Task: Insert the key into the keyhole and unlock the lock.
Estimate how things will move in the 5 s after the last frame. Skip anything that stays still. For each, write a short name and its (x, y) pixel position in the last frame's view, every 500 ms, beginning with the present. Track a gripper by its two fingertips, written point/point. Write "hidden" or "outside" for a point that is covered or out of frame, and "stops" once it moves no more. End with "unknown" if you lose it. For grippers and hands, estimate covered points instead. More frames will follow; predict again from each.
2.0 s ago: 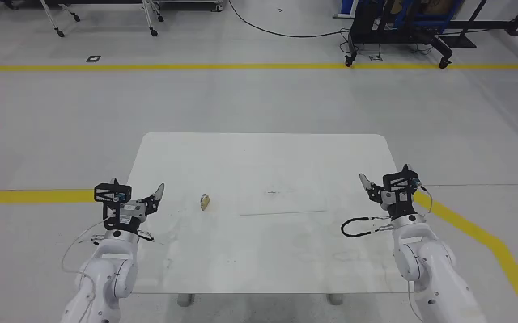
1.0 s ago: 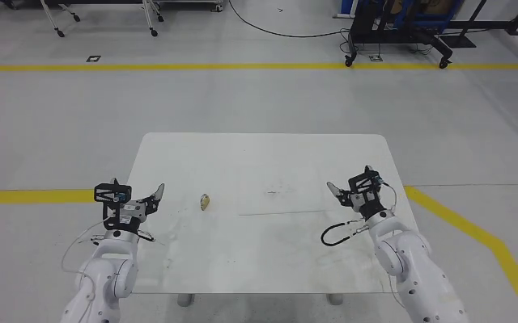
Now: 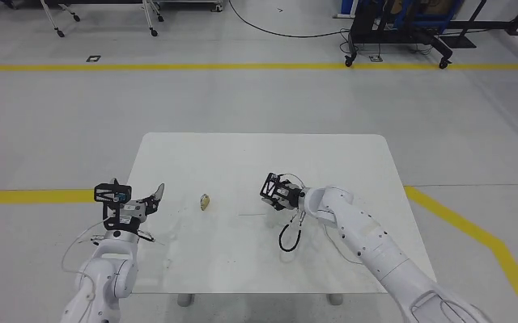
small silver key: hidden hidden hidden hidden (291, 174) (296, 172) (296, 172) (292, 173) (286, 175) (281, 182) (282, 181)
robot's left gripper: (115, 180)/(168, 186) (115, 180)/(168, 186) (115, 180)/(168, 186) (115, 180)/(168, 186) (115, 180)/(168, 186) (114, 180)/(167, 184) (173, 161)/(178, 156) (241, 168)/(246, 159) (259, 174)/(269, 172) (272, 174)/(279, 175) (277, 181)/(282, 183)
robot's right gripper: (262, 202)/(272, 181) (265, 192)/(269, 182) (268, 192)/(270, 185) (268, 186)/(268, 186) (289, 170)/(289, 169) (296, 167)/(297, 167) (296, 167)/(297, 167) (293, 168)/(293, 168) (287, 169)/(287, 169) (281, 176)/(281, 176) (281, 173)/(281, 173)

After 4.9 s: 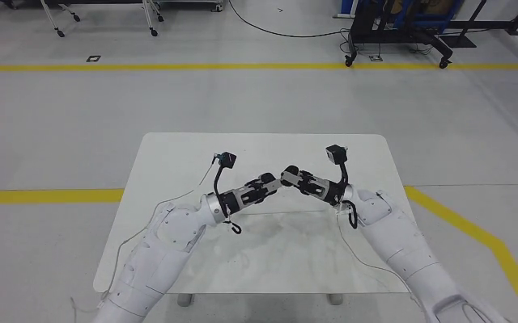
small silver key: (282, 181) (282, 180) (281, 180) (281, 180) (281, 182) (280, 183) (279, 182) (270, 184) (272, 202) (273, 206) (274, 207)
robot's left gripper: (276, 181)/(282, 182) (279, 184)/(283, 185) (280, 182)/(280, 182) (272, 177)/(272, 177) (272, 181)/(276, 181) (276, 183)/(282, 185) (279, 183)/(279, 183) (268, 184)/(268, 184) (272, 204)/(272, 204) stops
robot's right gripper: (282, 173)/(282, 173) (282, 171)/(282, 171) (281, 173)/(281, 173) (283, 175)/(283, 174) (283, 178)/(283, 178) (280, 180)/(280, 180) (281, 178)/(281, 178) (296, 189)/(290, 180) (279, 200)/(276, 195) (274, 205)/(274, 205) (274, 211)/(274, 211)

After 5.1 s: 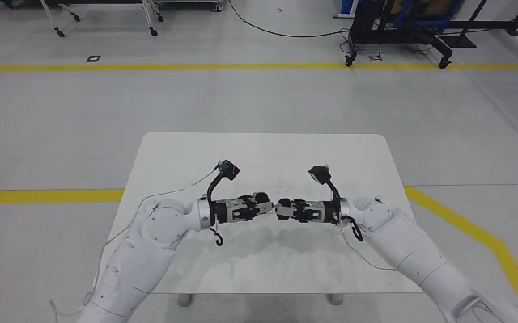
small silver key: (274, 207) (277, 203) (279, 200) (279, 200) (279, 200) (279, 200) (279, 200) (279, 200) (279, 200) (282, 183) (285, 168)
brass padlock: hidden hidden hidden (205, 202) (206, 204) (206, 205) (216, 201) (231, 202) (235, 203) (242, 196) (256, 181)
robot's left gripper: (270, 202)/(274, 206) (246, 186)/(261, 198) (201, 195)/(221, 211) (188, 196)/(216, 208) (195, 195)/(214, 203) (203, 196)/(209, 199) (212, 194)/(212, 194) (237, 195)/(237, 195) (236, 195)/(237, 195) (242, 186)/(242, 186) (266, 178)/(266, 177)
robot's right gripper: (275, 209)/(275, 209) (280, 203)/(280, 203) (280, 203)/(280, 203) (280, 203)/(280, 203) (280, 203)/(280, 203) (280, 203)/(280, 203) (280, 203)/(280, 203) (280, 203)/(280, 203) (280, 203)/(280, 203) (283, 189)/(283, 189) (286, 172)/(286, 172)

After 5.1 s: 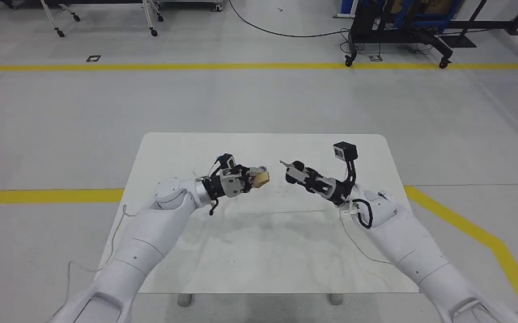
small silver key: (286, 165) (296, 162) (296, 162) (300, 170) (303, 177) (307, 180) (309, 178) (307, 178) stops
brass padlock: (259, 178) (272, 158) (274, 160) (284, 162) (294, 165) (300, 167) (298, 168) stops
robot's left gripper: (267, 171)/(267, 170) (278, 152)/(277, 152) (279, 154)/(279, 154) (297, 154)/(297, 154) (300, 157)/(300, 156) (303, 161)/(303, 161) (301, 163)/(301, 163) stops
robot's right gripper: (287, 169)/(287, 169) (297, 166)/(297, 166) (297, 166)/(297, 166) (311, 183)/(311, 183) (309, 184)/(309, 184) (308, 183)/(308, 183) (308, 183)/(308, 183) (308, 181)/(308, 182) (303, 184)/(303, 184) stops

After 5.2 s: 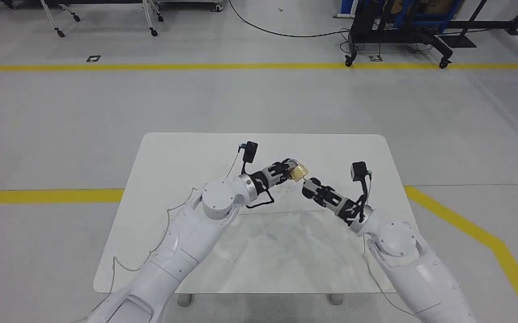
robot's left gripper: (298, 163)/(298, 163) (298, 163)/(299, 163) (299, 164)/(299, 163) (300, 162)/(300, 162) (305, 163)/(305, 162) (309, 167)/(309, 166) (293, 151)/(293, 150) (292, 151)/(292, 151) (295, 154)/(295, 154) stops
robot's right gripper: (304, 182)/(304, 182) (302, 182)/(302, 182) (306, 176)/(306, 182) (327, 171)/(327, 172) (316, 179)/(316, 179) (306, 178)/(306, 178) (316, 179)/(308, 180) (322, 178)/(310, 182) (305, 180)/(297, 187) (299, 176)/(294, 183) (298, 176)/(298, 176)

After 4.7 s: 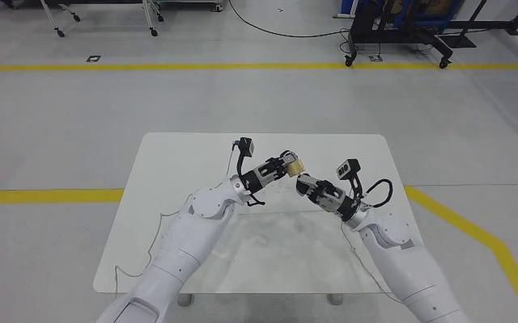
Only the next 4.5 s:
small silver key: (299, 174) (302, 173) (305, 172) (309, 169) (306, 174) (302, 174) (286, 184) (277, 183) (273, 177) (270, 178)
brass padlock: (294, 165) (295, 164) (298, 163) (301, 161) (300, 164) (295, 165) (283, 174) (277, 176) (275, 171) (274, 172)
robot's left gripper: (297, 155)/(297, 155) (298, 156)/(298, 156) (298, 155)/(298, 155) (299, 157)/(299, 156) (297, 155)/(297, 155) (294, 152)/(294, 152) (290, 162)/(290, 162) (274, 174)/(284, 171) (242, 151)/(263, 141) (206, 131)/(225, 121)
robot's right gripper: (298, 176)/(297, 178) (301, 174)/(301, 174) (305, 173)/(305, 173) (310, 169)/(310, 169) (318, 162)/(300, 178) (324, 162)/(303, 180) (347, 158)/(317, 178) (347, 158)/(317, 178) (347, 158)/(317, 178) (412, 116)/(357, 132)

